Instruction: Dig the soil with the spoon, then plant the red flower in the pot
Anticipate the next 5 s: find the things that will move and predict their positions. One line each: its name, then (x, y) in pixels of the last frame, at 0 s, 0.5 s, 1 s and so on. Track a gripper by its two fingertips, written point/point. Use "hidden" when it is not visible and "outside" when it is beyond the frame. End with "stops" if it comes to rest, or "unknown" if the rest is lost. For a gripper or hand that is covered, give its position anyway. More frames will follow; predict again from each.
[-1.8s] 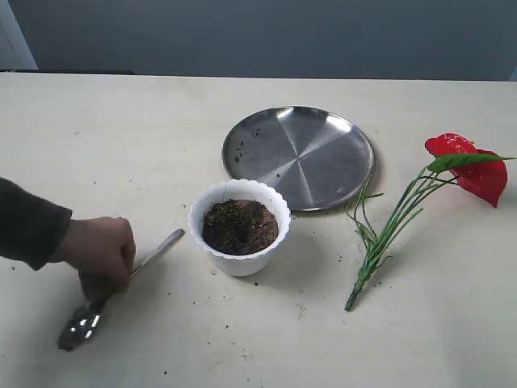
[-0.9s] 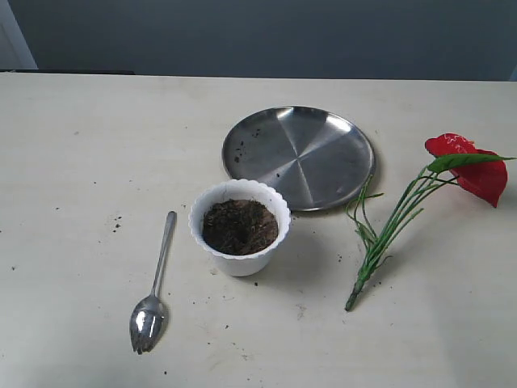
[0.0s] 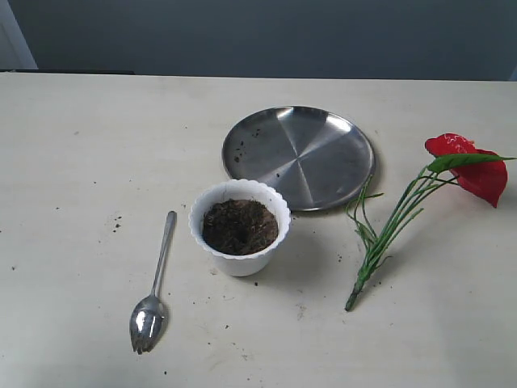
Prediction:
robot's right gripper: outside outside outside outside outside (152, 193)/(152, 193) (105, 261)/(105, 261) (139, 251)/(169, 243) (122, 255)/(158, 250) (136, 265)/(170, 258) (141, 266)/(174, 258)

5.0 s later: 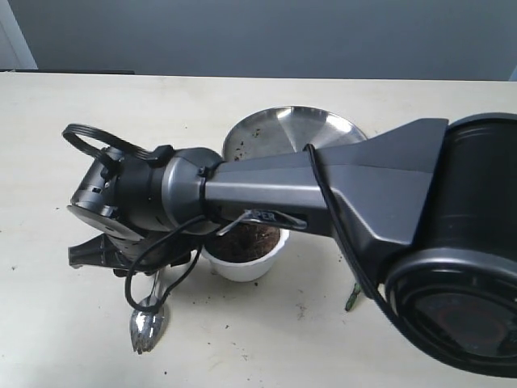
robot's right gripper: (141, 266)/(174, 258) (131, 252)/(166, 245) (124, 274)/(146, 269) (139, 265)/(160, 259) (137, 267)/(158, 261) (144, 269)/(165, 262) (107, 274)/(130, 267) (105, 295)/(127, 288) (138, 283)/(158, 275) (141, 282)/(161, 273) (141, 290)/(161, 282)

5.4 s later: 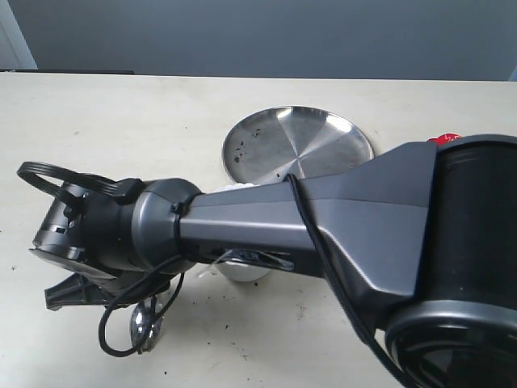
metal spoon: (154, 291) (153, 293) (152, 295) (151, 301) (150, 308) (149, 316) (148, 319) (148, 319) (146, 318) (143, 314) (118, 255)
robot's right gripper: (133, 292)/(154, 284) (131, 308)/(152, 299) (127, 318)/(149, 308) (149, 306)/(168, 295) (135, 329)/(156, 317) (129, 339)/(149, 324) (130, 316)/(149, 301) (129, 314)/(148, 300) (131, 322)/(151, 308) (139, 317)/(142, 315) (110, 260)/(113, 258)

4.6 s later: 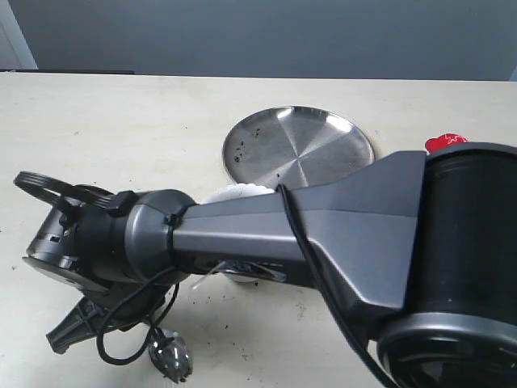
metal spoon: (143, 312) (112, 241) (97, 129) (168, 151) (226, 171) (230, 182) (227, 181) (224, 181) (219, 172) (278, 99) (284, 100)
robot's right gripper: (141, 313)/(144, 311) (107, 244)/(110, 242) (77, 118)/(81, 116) (203, 113)/(206, 111) (227, 175)/(230, 174) (231, 173)/(234, 172) (216, 185)/(218, 184) (222, 175)/(225, 174) (221, 165)/(223, 164) (285, 89)/(288, 88) (282, 95)/(284, 95)

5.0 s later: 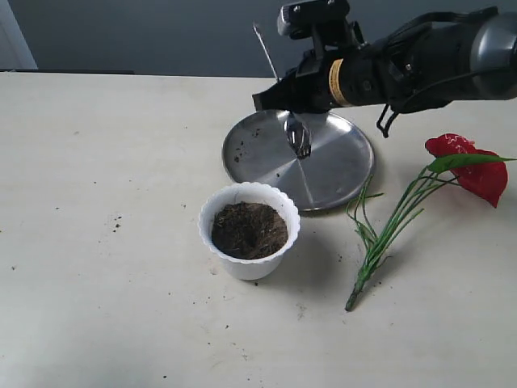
metal spoon: (284, 100) (351, 73) (329, 111) (312, 161) (301, 167) stops
robot's right gripper: (282, 95)/(284, 95) (354, 65)/(357, 64) (315, 88)/(318, 87) (305, 155)/(306, 154) (297, 163)/(307, 156) (330, 125)/(347, 121) (384, 218)/(403, 220) (449, 174)/(471, 176) (414, 190)/(460, 212) (397, 190)/(440, 210) (383, 191)/(420, 206)

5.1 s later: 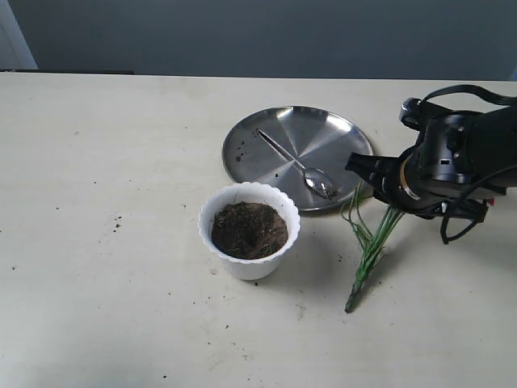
red flower with green stem: (422, 201) (422, 204) (419, 207) (412, 212) (405, 212) (397, 187) (393, 111) (406, 64) (461, 22) (469, 10) (457, 5)
robot's right gripper: (387, 192)/(412, 202) (407, 201)/(420, 206) (433, 200)/(437, 201) (423, 172)/(426, 173) (393, 223)/(422, 222) (402, 213)/(408, 212) (383, 99)/(390, 98) (382, 71)/(388, 71) outside outside outside

